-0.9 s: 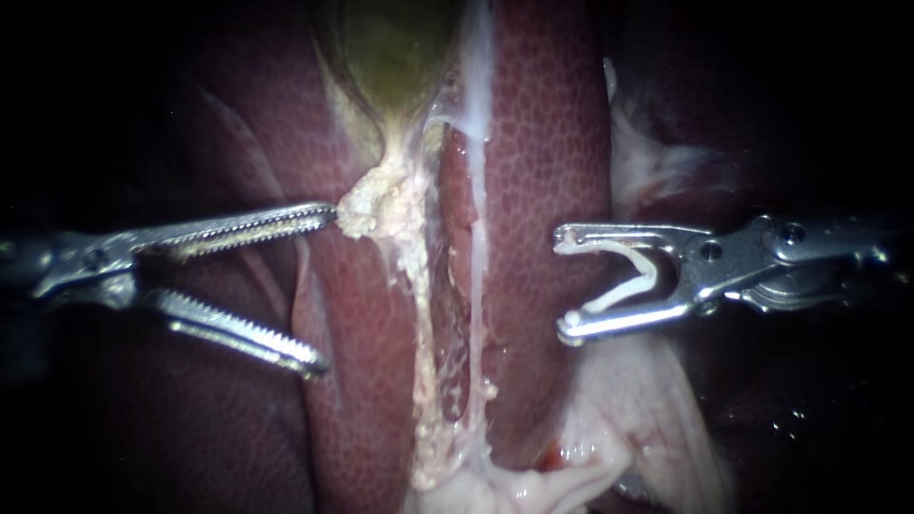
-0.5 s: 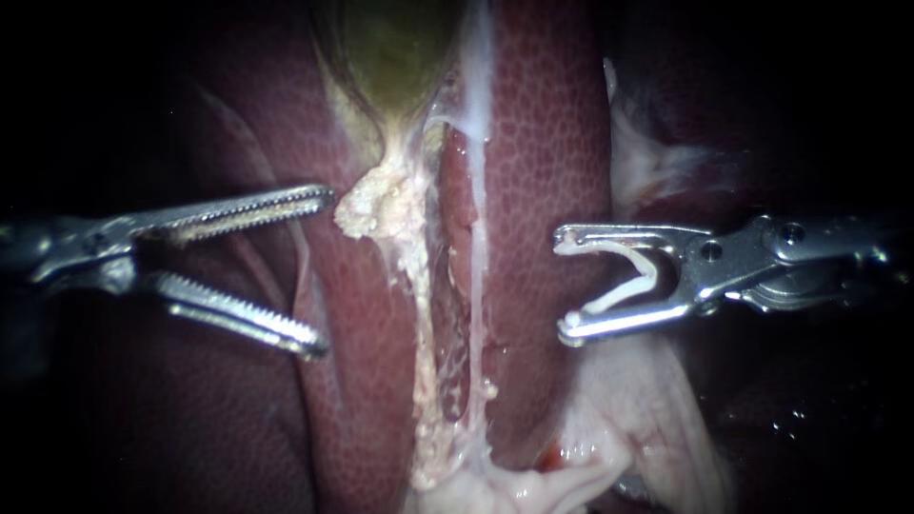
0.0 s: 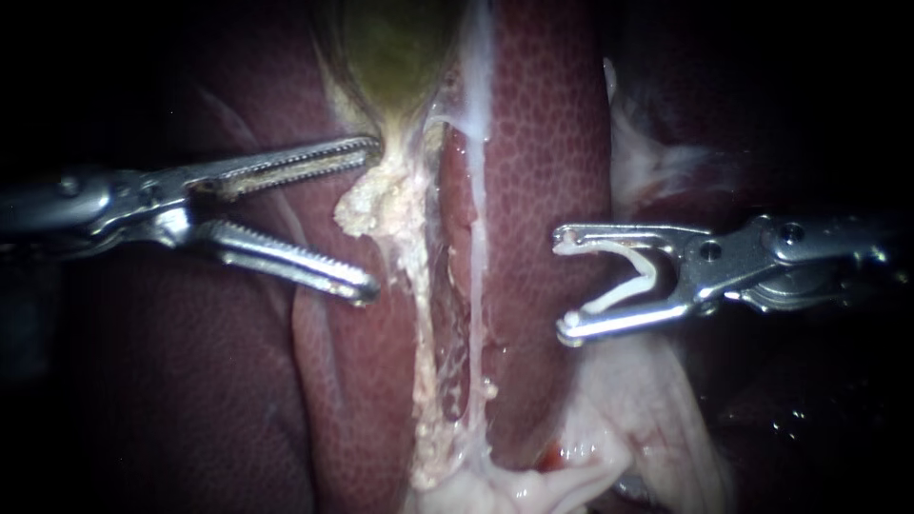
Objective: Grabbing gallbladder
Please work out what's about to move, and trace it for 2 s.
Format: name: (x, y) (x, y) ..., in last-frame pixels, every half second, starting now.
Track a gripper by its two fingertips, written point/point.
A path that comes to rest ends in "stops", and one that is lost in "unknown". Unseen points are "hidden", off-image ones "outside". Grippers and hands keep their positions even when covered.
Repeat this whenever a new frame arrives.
gallbladder with pale neck: (394, 103) (397, 104) (388, 96) (377, 89) (376, 89)
left gripper: (380, 147)/(374, 293) (411, 213)/(411, 221) (367, 185)/(367, 194) (325, 155)/(325, 164) (320, 154)/(320, 163)

